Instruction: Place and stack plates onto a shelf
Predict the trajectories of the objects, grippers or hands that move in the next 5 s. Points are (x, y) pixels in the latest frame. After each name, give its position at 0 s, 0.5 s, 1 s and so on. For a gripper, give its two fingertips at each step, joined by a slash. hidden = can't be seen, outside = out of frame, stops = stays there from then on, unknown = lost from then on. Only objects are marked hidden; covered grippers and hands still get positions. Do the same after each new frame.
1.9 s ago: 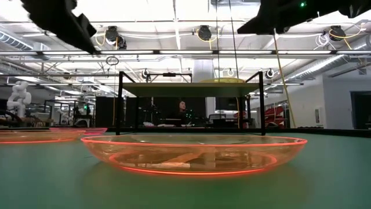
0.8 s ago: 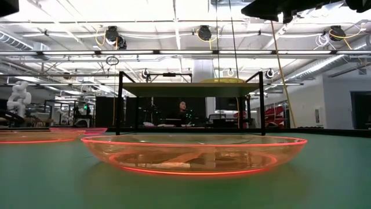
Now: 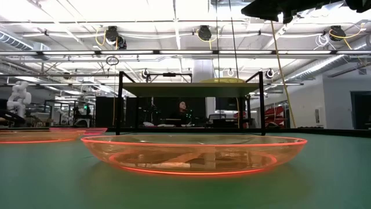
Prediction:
translucent pink plate: hidden (2, 125) (2, 137) (2, 137) (2, 137) (3, 139) (33, 92) (106, 38) (178, 53) (199, 60) (220, 66)
robot's left gripper: outside outside outside outside outside outside outside (97, 18)/(97, 18) (170, 56)/(170, 56) (207, 53)/(207, 53) (209, 67)/(209, 67)
robot's right gripper: (243, 11)/(244, 12) (243, 11)/(244, 12) (243, 11)/(244, 12) (243, 11)/(244, 13) (243, 12)/(244, 14) (243, 12)/(244, 14) (243, 12)/(244, 14) (243, 11)/(244, 13) outside/(248, 1) stops

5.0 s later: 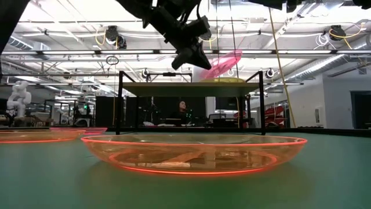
translucent pink plate: (220, 66) (221, 71) (222, 76) (223, 81) (223, 81) (223, 81) (223, 81) (223, 81) (223, 81) hidden hidden
translucent orange plate: (194, 154) (194, 154) (194, 154) (194, 154) (194, 154) (194, 154) (194, 154) (194, 154) (194, 154) (194, 154) (246, 139)
robot's left gripper: (209, 67)/(209, 67) (210, 68)/(210, 69) (206, 68)/(206, 70) (193, 46)/(193, 47) (155, 6)/(155, 5) (130, 22)/(129, 21) (130, 30)/(130, 29) stops
robot's right gripper: outside outside outside outside/(248, 0) outside/(248, 2) (241, 10)/(242, 13) (236, 33)/(235, 38) (224, 77)/(223, 81) (216, 120)/(214, 126) (209, 141)/(207, 147) (216, 148)/(215, 150)

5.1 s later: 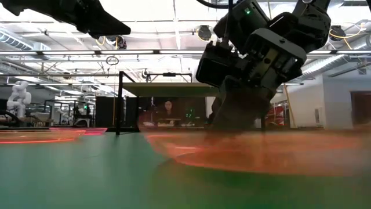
translucent orange plate: (260, 135) (186, 98) (157, 72) (168, 76) (166, 80) (163, 80) stops
robot's left gripper: (131, 32)/(131, 30) (131, 32)/(130, 31) (132, 29)/(132, 28) (132, 28)/(132, 27) (132, 28)/(132, 27) (132, 31)/(131, 30) (130, 49)/(130, 49) (113, 101)/(113, 102) (87, 116)/(87, 117) (80, 128)/(80, 130) (80, 128)/(81, 130)
robot's right gripper: (217, 149)/(217, 150) (181, 100)/(181, 100) (170, 58)/(170, 58) (183, 70)/(183, 70) (178, 77)/(179, 77) (176, 65)/(179, 67) (188, 28)/(189, 31) (192, 37)/(192, 40) (191, 31)/(192, 33) stops

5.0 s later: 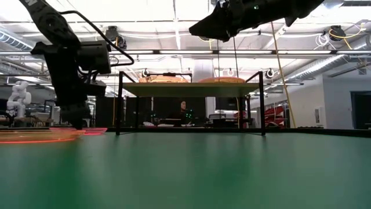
translucent orange plate: (163, 80) (163, 80) (163, 80) (163, 80) (163, 80) (163, 80) (163, 80) (162, 80) (160, 80) (156, 81) (155, 81)
translucent pink plate: (78, 131) (79, 130) (77, 130) (92, 105) (107, 81) (128, 61) (151, 55) (161, 63) (161, 70) (159, 74) (157, 78)
robot's left gripper: (80, 128)/(81, 130) (84, 134)/(84, 136) (84, 134)/(84, 134) (89, 107)/(89, 108) (108, 72)/(108, 72) (136, 52)/(136, 52) (154, 47)/(154, 47) (162, 64)/(162, 64) (158, 76)/(158, 76) (159, 73)/(159, 73) (157, 71)/(157, 73)
robot's right gripper: (191, 31)/(192, 34) (192, 33)/(192, 36) (192, 34)/(193, 37) (193, 35)/(193, 38) (193, 36)/(193, 38) (193, 36)/(193, 38) (196, 45)/(196, 47) (200, 42)/(201, 44) stops

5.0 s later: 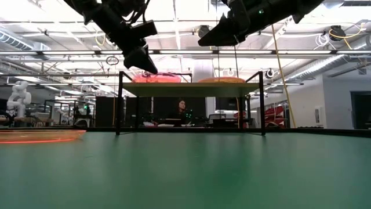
translucent orange plate: hidden hidden hidden hidden hidden (369, 136) (369, 136) (369, 136) (368, 138) (325, 112) (254, 66)
robot's left gripper: (157, 71)/(157, 73) (153, 43)/(154, 44) (137, 10)/(137, 9) (130, 18)/(130, 16) stops
robot's right gripper: (201, 43)/(201, 45) (201, 44)/(201, 45) (218, 20)/(218, 23) (266, 44)/(263, 50) outside/(370, 114) outside outside/(365, 121) outside/(363, 132) outside outside (249, 58)/(249, 58)

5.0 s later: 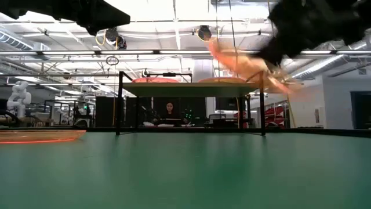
translucent orange plate: (254, 66) (218, 67) (182, 68) (160, 71) (156, 80) stops
robot's left gripper: (130, 20)/(130, 18) (131, 20)/(131, 18) (132, 21)/(132, 19) (132, 21)/(132, 19) (132, 21)/(132, 18) (129, 32)/(129, 29) (115, 56)/(115, 54) (72, 107)/(69, 105) (21, 123)/(15, 122) (10, 136)/(3, 137) (7, 139)/outside
robot's right gripper: (249, 58)/(249, 58) (215, 18)/(215, 18) (178, 48)/(178, 48) (176, 61)/(176, 61) (174, 57)/(177, 59) (190, 30)/(191, 32) (235, 5)/(235, 8) (236, 7)/(236, 10) (236, 8)/(235, 11) (235, 10)/(235, 13) (235, 10)/(234, 14)

